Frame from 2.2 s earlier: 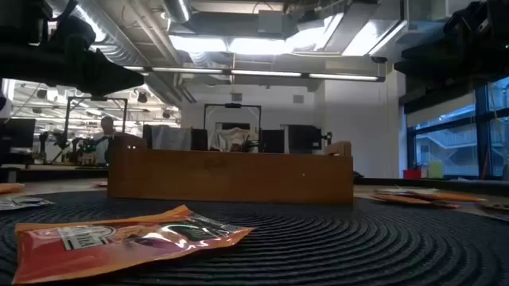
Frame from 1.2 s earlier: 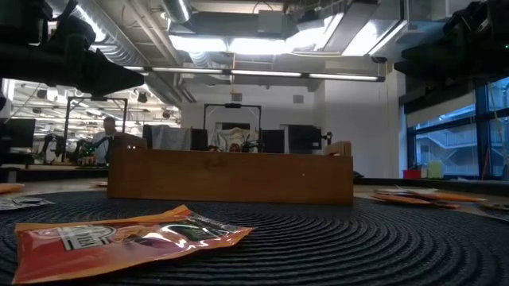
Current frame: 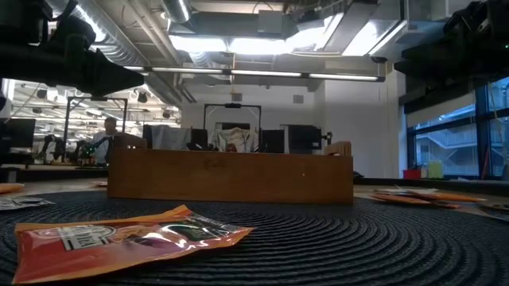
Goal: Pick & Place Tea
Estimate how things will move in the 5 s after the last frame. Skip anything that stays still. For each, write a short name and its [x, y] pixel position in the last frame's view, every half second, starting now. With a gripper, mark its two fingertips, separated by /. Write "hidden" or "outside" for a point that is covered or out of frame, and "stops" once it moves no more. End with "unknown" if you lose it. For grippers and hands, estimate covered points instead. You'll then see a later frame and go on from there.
robot's right gripper: [402, 55]/[395, 67] [402, 55]/[395, 67] [402, 55]/[395, 67] [402, 55]/[395, 67] [402, 55]/[395, 67] [402, 55]/[395, 67] [401, 54]/[395, 68] [403, 87]/[398, 101] [396, 89]/[394, 103] [383, 117]/[387, 128] [406, 160]/[418, 167]

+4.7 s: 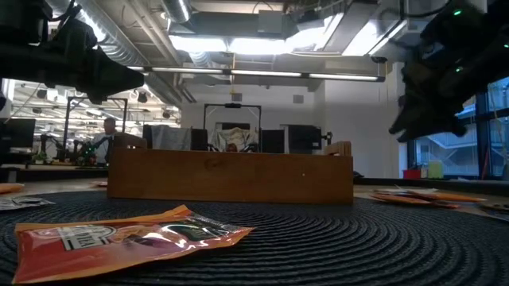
white and orange Tazo tea packet: [410, 191] [410, 191] [410, 191] [410, 191] [410, 191] [409, 191] [407, 190] [391, 190] [370, 191] [366, 191] [365, 191]
robot's left gripper: [143, 84]/[143, 79] [144, 84]/[143, 79] [144, 84]/[143, 79] [143, 84]/[143, 79] [143, 84]/[143, 79] [143, 84]/[143, 79] [144, 84]/[143, 79] [151, 72]/[151, 71] [208, 97]/[208, 97] [271, 121]/[271, 121] [293, 136]/[294, 137]
robot's right gripper: [392, 137]/[401, 144] [414, 168]/[428, 175] [424, 173]/[441, 179] [430, 183]/[448, 188] [422, 195]/[440, 199] [430, 198]/[441, 201] [436, 200]/[439, 200] [407, 192]/[409, 192] [377, 195]/[379, 195] [368, 190]/[370, 190] [367, 189]/[369, 189]

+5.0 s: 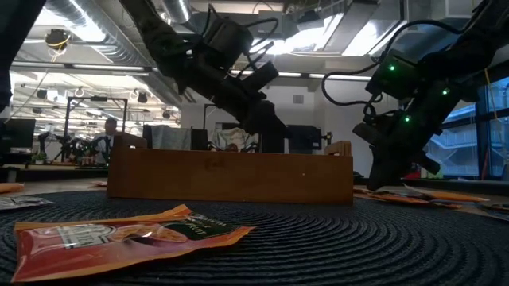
white and orange Tazo tea packet: [365, 191] [361, 191] [359, 191] [358, 191] [351, 190] hidden hidden hidden [275, 106] [271, 100] [266, 93]
robot's left gripper: [293, 136]/[294, 137] [293, 138]/[296, 143] [304, 153]/[304, 164] [323, 174]/[320, 188] [325, 176]/[322, 190] [323, 177]/[321, 190] [320, 181]/[320, 185] [295, 152]/[295, 153] [270, 105]/[270, 105] [260, 98]/[260, 98] [261, 89]/[261, 89]
robot's right gripper: [367, 189]/[369, 189] [363, 186]/[364, 186] [360, 184]/[361, 184] [359, 183]/[361, 184] [354, 186]/[355, 186] [337, 198]/[338, 199] [334, 192]/[335, 193] [324, 158]/[325, 159] [312, 131]/[313, 132] [309, 125]/[312, 132] [300, 106]/[309, 126]

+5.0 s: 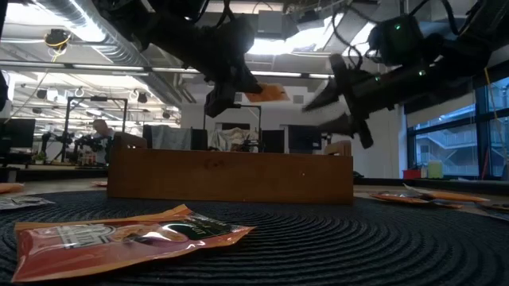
white and orange Tazo tea packet: [266, 93] [264, 81] [262, 75] [264, 71] [267, 74] [274, 83] [286, 105] [299, 130] [305, 147] [300, 161] [300, 162]
robot's left gripper: [261, 89]/[261, 89] [261, 78]/[261, 79] [257, 70]/[257, 70] [261, 67]/[261, 67] [262, 64]/[262, 70] [243, 85]/[243, 94] [222, 109]/[221, 113] [220, 112]/[219, 115] [221, 111]/[219, 115] [221, 111]/[219, 115] [227, 106]/[225, 108]
robot's right gripper: [300, 106]/[309, 126] [291, 78]/[296, 99] [276, 71]/[281, 89] [275, 66]/[277, 75] [276, 72]/[277, 72] [282, 84]/[282, 84] [290, 76]/[290, 76] [313, 122]/[313, 122] [313, 120]/[311, 122] [312, 115]/[310, 116] [387, 150]/[385, 151]

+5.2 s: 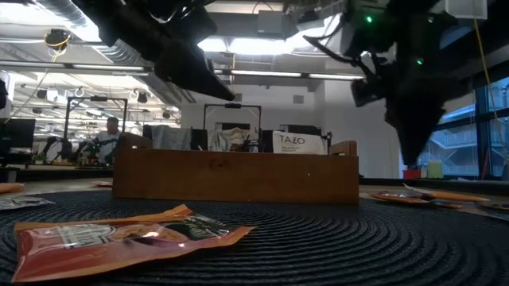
white and orange Tazo tea packet: [446, 195] [444, 197] [376, 191] hidden hidden hidden hidden hidden hidden hidden hidden
robot's left gripper: [234, 98]/[231, 98] [233, 99]/[231, 99] [240, 96]/[238, 99] [260, 131]/[259, 137] [277, 150]/[278, 157] [295, 159]/[298, 166] [301, 181]/[304, 188] [298, 184]/[301, 192] [299, 186]/[301, 193] [299, 186]/[301, 194] [294, 177]/[296, 185]
robot's right gripper: [414, 167]/[411, 167] [434, 201]/[431, 199] [365, 188]/[371, 188] [323, 189]/[330, 191] [307, 179]/[314, 182] [303, 152]/[309, 154] [318, 165]/[324, 167] [321, 177]/[340, 185] [315, 181]/[330, 189] [321, 185]/[327, 188] [324, 181]/[324, 181]

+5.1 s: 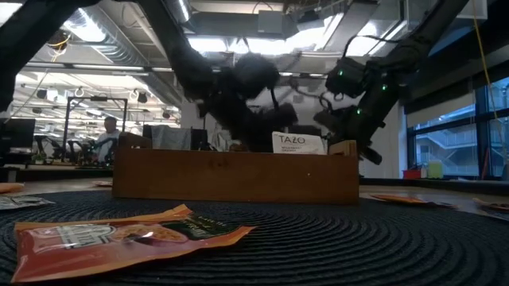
white and orange Tazo tea packet: hidden [309, 137] [291, 83] [299, 128] [303, 159] [305, 164] stops
robot's left gripper: [295, 164]/[298, 171] [265, 109]/[266, 107] [240, 102]/[241, 99] [240, 102]/[241, 99] [240, 102]/[241, 100] [247, 104]/[247, 101] [276, 141]/[279, 141] [292, 162]/[296, 163] [292, 167]/[296, 169] [293, 184]/[297, 187] [292, 186]/[296, 190]
robot's right gripper: [322, 171]/[323, 172] [307, 109]/[307, 109] [298, 61]/[298, 61] [301, 107]/[301, 107] [301, 127]/[303, 128] [303, 97]/[308, 102] [303, 121]/[310, 126] [315, 140]/[323, 145] [305, 155]/[313, 160] [304, 168]/[313, 173] [307, 178]/[316, 183]

